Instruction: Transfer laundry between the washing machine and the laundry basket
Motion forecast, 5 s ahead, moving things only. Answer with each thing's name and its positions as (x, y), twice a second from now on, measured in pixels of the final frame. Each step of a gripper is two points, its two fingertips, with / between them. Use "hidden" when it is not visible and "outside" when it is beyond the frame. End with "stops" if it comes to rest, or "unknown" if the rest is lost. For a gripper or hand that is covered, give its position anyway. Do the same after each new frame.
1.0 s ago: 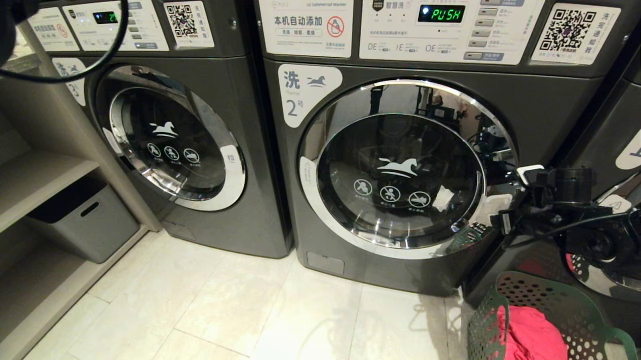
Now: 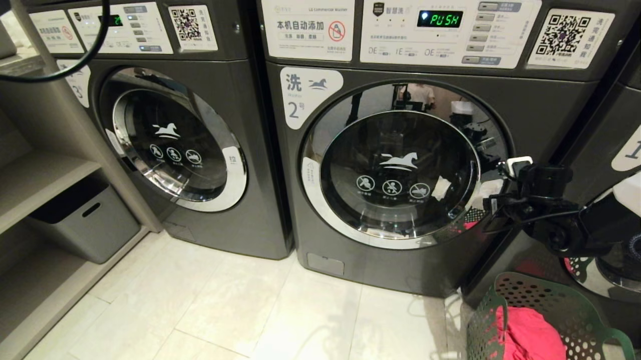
left gripper: outside outside (213, 112)/(198, 98) (188, 216)/(168, 206) (108, 307)/(88, 312) outside outside outside outside outside outside
right gripper: (501, 166)/(482, 205) (516, 188)/(492, 233) (575, 284)/(525, 315) outside outside outside outside outside outside outside outside

